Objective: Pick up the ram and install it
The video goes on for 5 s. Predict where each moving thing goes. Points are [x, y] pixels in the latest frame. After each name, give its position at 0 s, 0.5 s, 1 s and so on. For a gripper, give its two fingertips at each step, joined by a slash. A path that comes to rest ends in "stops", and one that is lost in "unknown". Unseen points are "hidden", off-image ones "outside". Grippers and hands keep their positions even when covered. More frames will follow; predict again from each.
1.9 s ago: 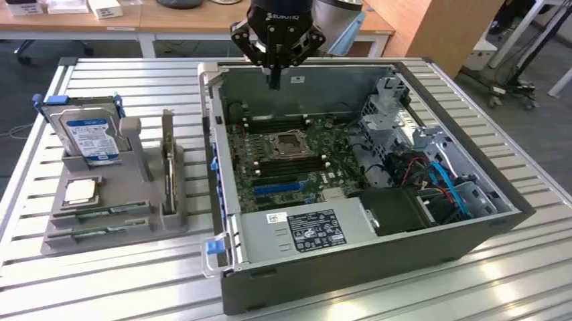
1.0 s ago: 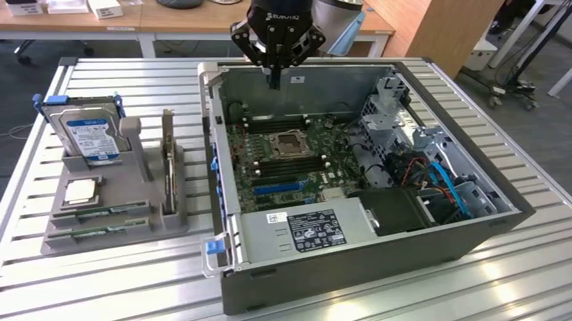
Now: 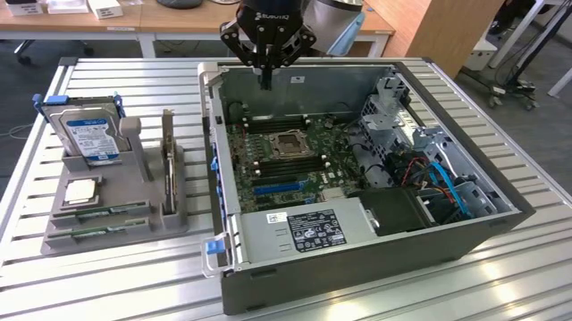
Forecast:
gripper: [266, 86]/[266, 86] [258, 86]/[257, 86] [250, 87]/[250, 87] [242, 87]/[242, 87] [233, 88]/[233, 88] [223, 89]/[223, 89] [215, 89]/[214, 89] [207, 90]/[207, 90] [201, 90]/[201, 90] [193, 91]/[193, 91] [186, 91]/[186, 91]

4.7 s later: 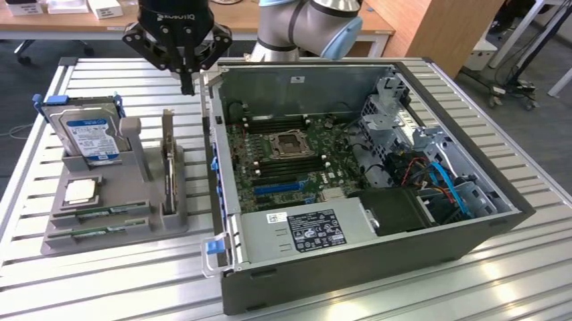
gripper: [191, 91]/[191, 91] [183, 92]/[183, 92] [176, 92]/[176, 92] [168, 93]/[168, 93] [159, 94]/[159, 94] [151, 95]/[151, 95] [143, 96]/[143, 96] [136, 96]/[136, 96] [129, 97]/[129, 97] [122, 98]/[121, 98] [113, 99]/[113, 99]

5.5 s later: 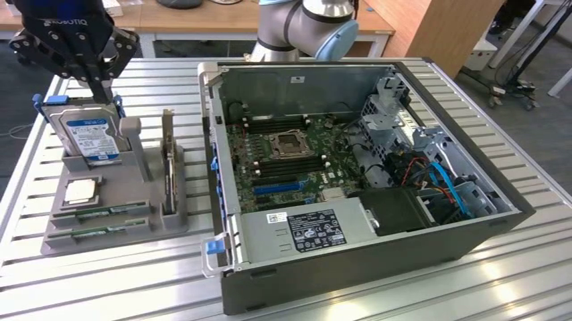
gripper: [105, 99]/[105, 99] [97, 100]/[97, 100] [89, 101]/[89, 101] [83, 102]/[83, 102] [83, 102]/[83, 102] [82, 103]/[82, 103] [81, 106]/[81, 106] [80, 109]/[80, 109] [79, 112]/[79, 112] stops

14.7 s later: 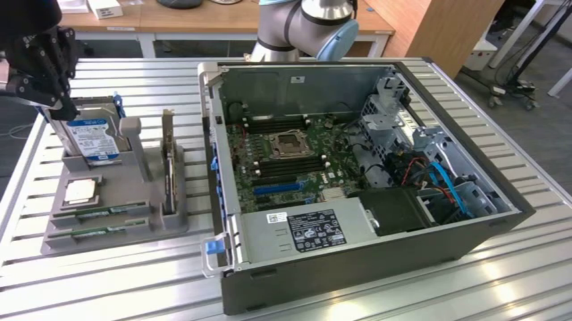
gripper: [67, 117]/[67, 117] [67, 117]/[67, 117] [66, 117]/[66, 117] [66, 117]/[66, 117] [67, 119]/[67, 119] [69, 122]/[69, 122] [69, 122]/[69, 122] [70, 124]/[70, 124] stops

